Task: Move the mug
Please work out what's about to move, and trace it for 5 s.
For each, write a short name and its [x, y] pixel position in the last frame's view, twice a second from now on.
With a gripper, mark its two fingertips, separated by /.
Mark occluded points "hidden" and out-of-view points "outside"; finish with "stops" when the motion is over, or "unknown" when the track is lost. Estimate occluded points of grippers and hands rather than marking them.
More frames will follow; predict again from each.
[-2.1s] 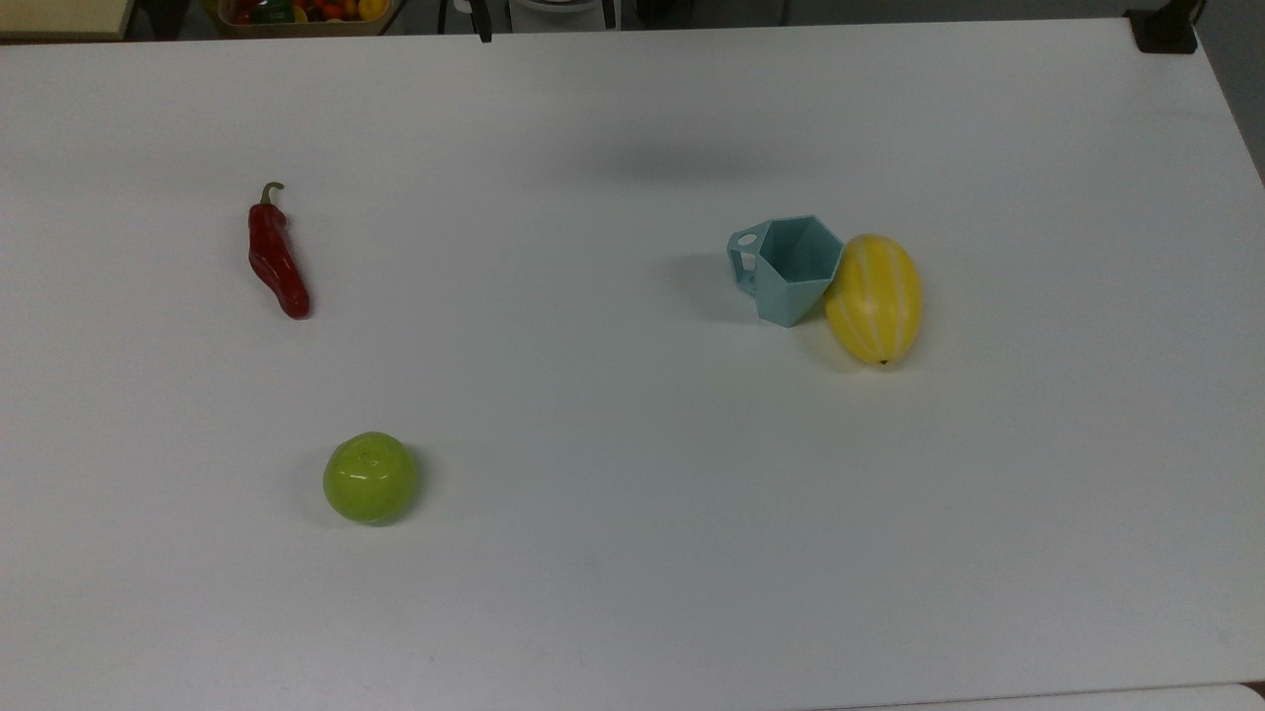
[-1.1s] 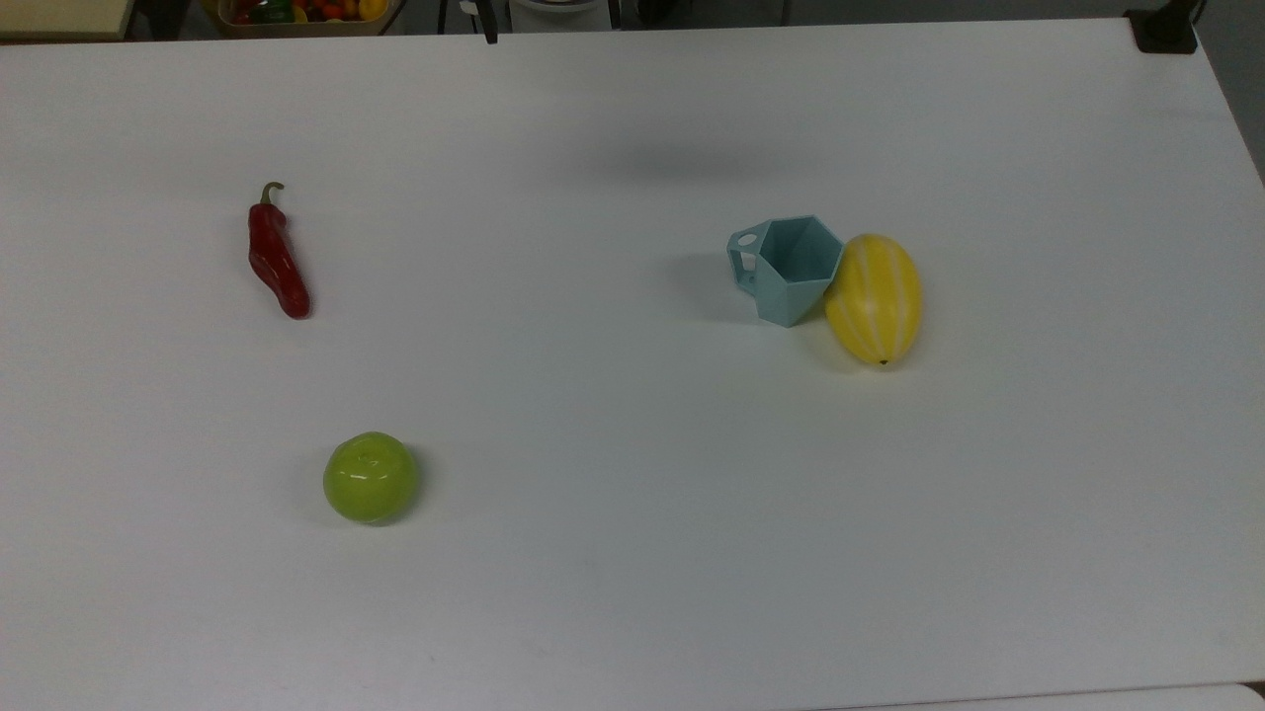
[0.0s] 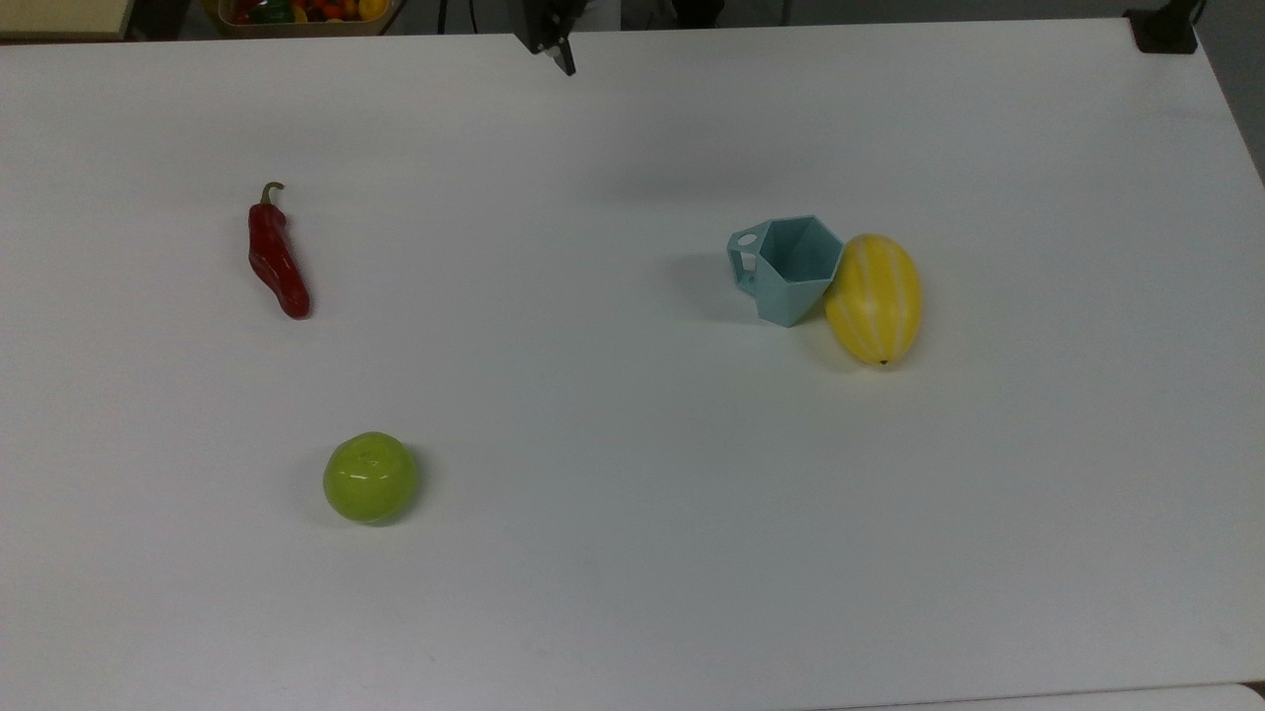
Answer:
light blue hexagonal mug: [789, 269] [789, 269] [789, 269] [789, 269] [789, 269] [789, 272] [791, 279] [784, 264] [773, 220] [669, 155] [554, 122]
gripper: [565, 65]/[648, 13] [633, 122]/[687, 79] [659, 183]/[701, 143] [685, 226]/[719, 192] [720, 254]/[744, 227] [728, 251]/[740, 237] [731, 250]/[743, 236] [725, 240]/[739, 227] [708, 179]/[725, 166] [614, 97]/[636, 84] [497, 67]/[519, 58]

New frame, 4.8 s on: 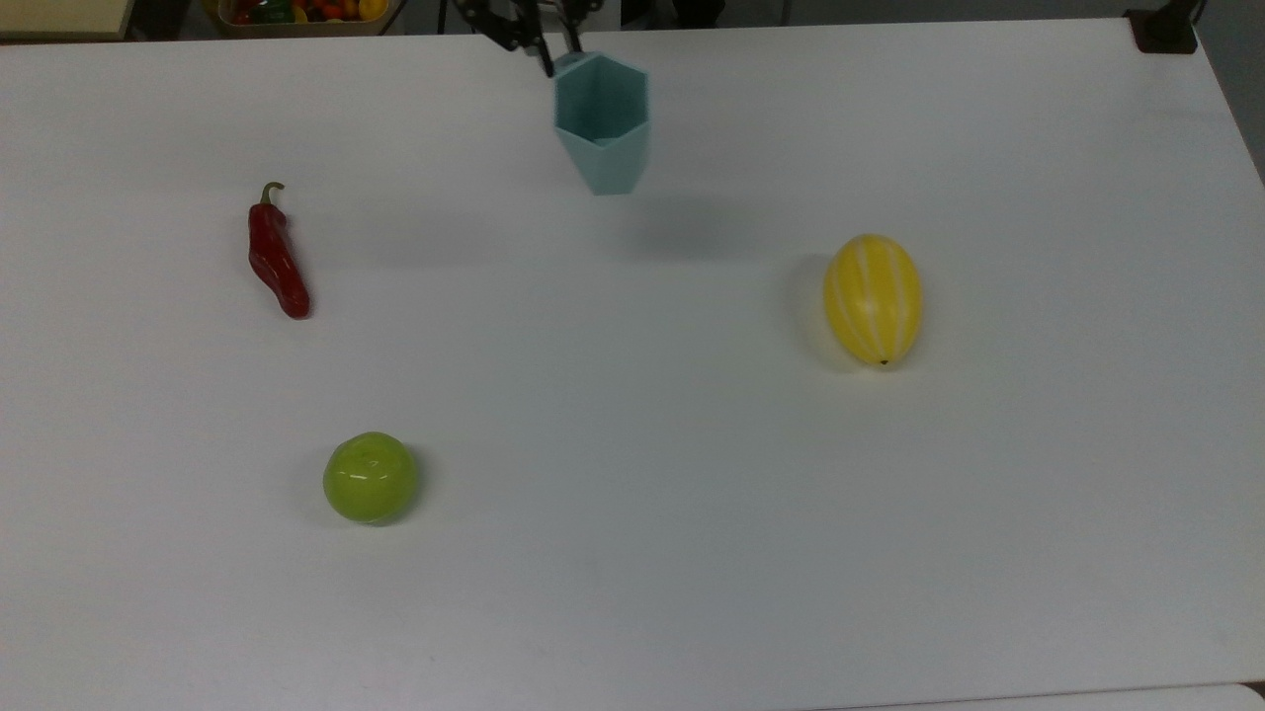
light blue hexagonal mug: [601, 122] [497, 122] [466, 154] [471, 181] stops
gripper: [546, 70]/[569, 59] [457, 70]/[479, 62] [437, 101]/[457, 95] [447, 135]/[467, 130] [449, 136]/[474, 131] [445, 131]/[487, 122] [425, 72]/[508, 61] outside outside outside [450, 27]/[564, 12]

